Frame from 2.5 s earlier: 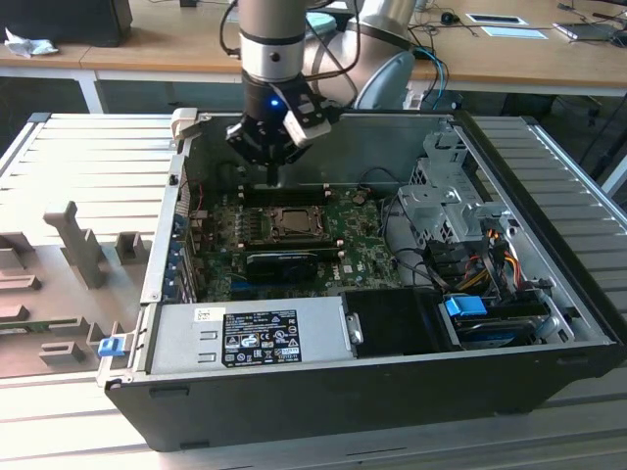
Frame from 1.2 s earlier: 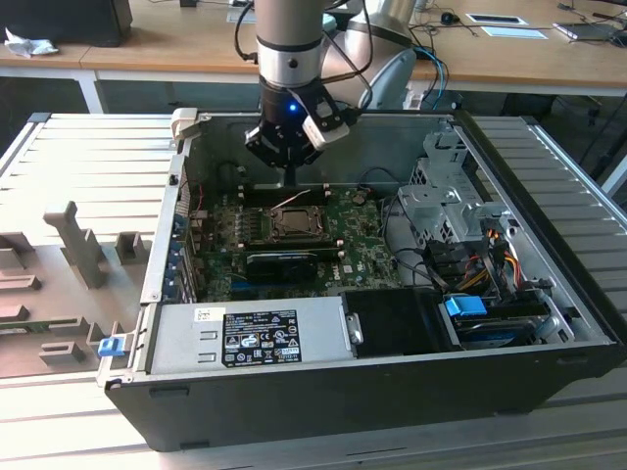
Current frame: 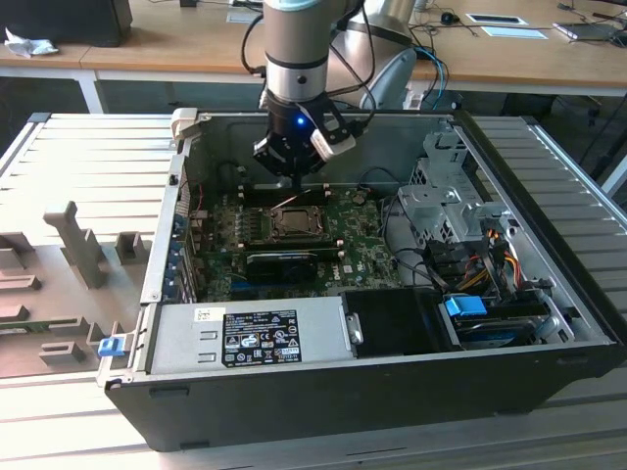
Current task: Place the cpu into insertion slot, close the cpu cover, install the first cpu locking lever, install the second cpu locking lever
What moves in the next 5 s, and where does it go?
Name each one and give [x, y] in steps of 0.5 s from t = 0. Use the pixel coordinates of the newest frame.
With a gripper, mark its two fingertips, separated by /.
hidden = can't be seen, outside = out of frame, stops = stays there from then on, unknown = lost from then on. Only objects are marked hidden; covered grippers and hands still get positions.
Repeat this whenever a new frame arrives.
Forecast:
gripper: [296, 199]/[296, 199] [299, 199]/[299, 199] [301, 202]/[301, 202] [303, 205]/[303, 205] [307, 210]/[306, 210] stops

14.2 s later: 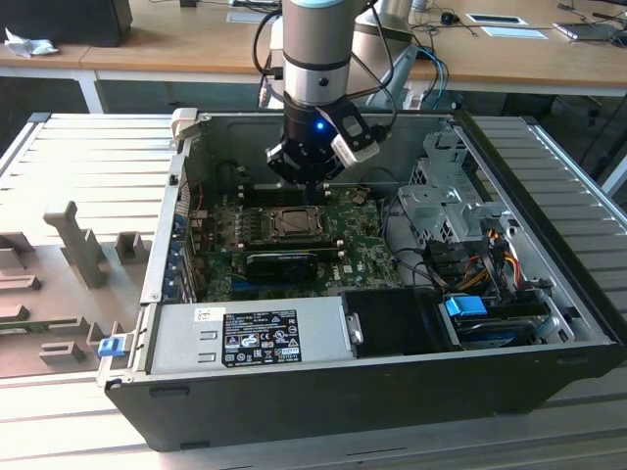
gripper: [312, 208]/[311, 208] [312, 207]/[312, 207] [313, 210]/[313, 210] [311, 218]/[311, 218] [311, 229]/[310, 229] [298, 234]/[298, 234] [288, 240]/[287, 240] [283, 245]/[283, 246] [280, 246]/[279, 246] [278, 247]/[277, 247] [275, 249]/[275, 249]

